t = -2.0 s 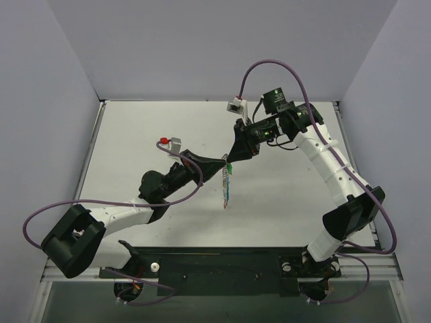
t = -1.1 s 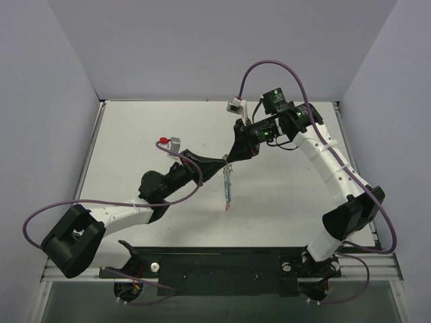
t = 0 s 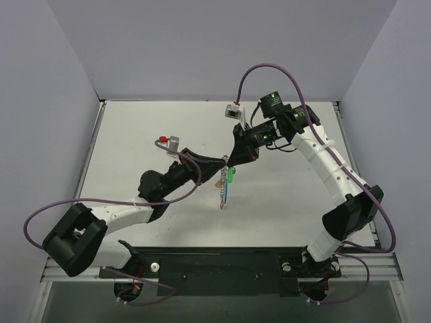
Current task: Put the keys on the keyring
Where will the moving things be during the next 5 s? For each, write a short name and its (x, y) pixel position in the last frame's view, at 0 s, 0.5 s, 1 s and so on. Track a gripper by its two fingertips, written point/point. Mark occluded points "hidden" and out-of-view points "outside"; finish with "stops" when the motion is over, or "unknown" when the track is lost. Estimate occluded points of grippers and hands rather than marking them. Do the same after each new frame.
large metal keyring with blue handle and tagged keys: (224, 183) (228, 191) (229, 199) (234, 194) (233, 198) (232, 201) (229, 198) (227, 188) (225, 187) (225, 188) (229, 187)
robot's left gripper: (224, 160)/(225, 162) (216, 157)/(219, 165) (226, 169)/(226, 176) (232, 176)/(232, 179) (234, 176)/(234, 177) (235, 177)/(235, 178) (234, 177)/(234, 177) (227, 162)/(227, 162) stops
robot's right gripper: (227, 165)/(228, 164) (233, 171)/(234, 170) (235, 180)/(235, 179) (236, 181)/(236, 179) (236, 182)/(236, 180) (236, 182)/(236, 180) (237, 181)/(237, 175) (237, 169)/(237, 163) (235, 165)/(236, 159) (232, 164)/(234, 159) (233, 165)/(233, 164)

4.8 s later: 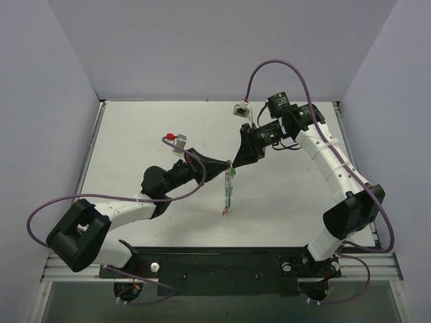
robot's right gripper: (233, 166)/(234, 163) (233, 166)/(233, 165) (233, 169)/(233, 168) (229, 168)/(229, 167) (226, 166)/(226, 166) (236, 162)/(238, 159) (239, 180)/(236, 169) (236, 182)/(233, 171) (229, 172)/(228, 163) (227, 168)/(226, 163) (226, 166)/(226, 164)

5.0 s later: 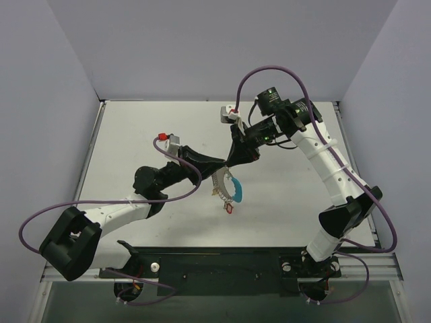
large metal keyring with blue handle and tagged keys: (226, 184) (228, 185) (226, 186) (227, 186) (232, 185) (231, 189) (232, 190) (232, 190) (230, 192) (214, 185) (211, 173)
robot's left gripper: (225, 161)/(225, 161) (226, 162)/(226, 162) (226, 162)/(226, 162) (225, 161)/(225, 163) (223, 157)/(224, 163) (224, 165)/(227, 171) (229, 165)/(232, 171) (230, 167)/(231, 170) (232, 170)/(232, 170) (215, 165)/(215, 165) (208, 151)/(208, 151)
robot's right gripper: (226, 166)/(226, 164) (227, 167)/(227, 163) (227, 169)/(227, 166) (228, 169)/(228, 167) (230, 171)/(230, 169) (233, 173)/(233, 172) (234, 174)/(234, 172) (233, 174)/(233, 172) (234, 174)/(234, 172) (240, 170)/(240, 162) (223, 158)/(225, 151)

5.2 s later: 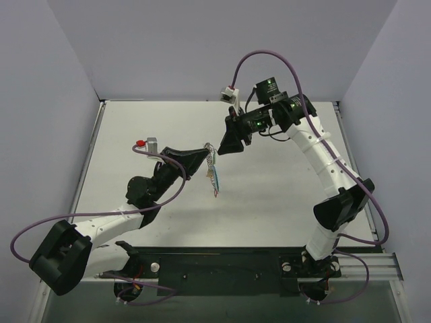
robot's right gripper: (218, 153)/(220, 146) (214, 151)/(216, 146) (213, 150)/(214, 147) (212, 149)/(213, 146) (211, 150)/(211, 148) (209, 152)/(209, 150) (212, 148)/(213, 146) (216, 155)/(216, 153) (213, 152)/(214, 150) (218, 144)/(220, 140) (249, 154)/(253, 147)

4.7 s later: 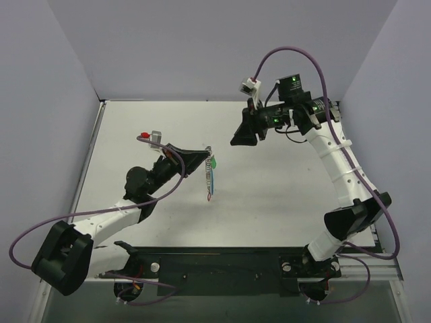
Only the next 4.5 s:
large metal keyring with blue handle and tagged keys: (210, 174) (221, 164) (180, 158) (159, 160) (149, 170) stops
robot's left gripper: (208, 152)/(208, 152) (218, 141)/(218, 141) (170, 142)/(170, 142) (142, 163)/(142, 163) (134, 175)/(139, 170) (131, 164)/(144, 154) (135, 148)/(151, 143) (132, 147)/(150, 144) (130, 147)/(148, 145) (134, 150)/(151, 148)
robot's right gripper: (231, 142)/(234, 136) (260, 166)/(265, 160) (268, 172)/(273, 167) (267, 174)/(273, 169) (268, 176)/(273, 171) (280, 172)/(287, 167) (320, 162)/(333, 162) (328, 151)/(353, 157) (324, 154)/(348, 160) (325, 156)/(350, 162)

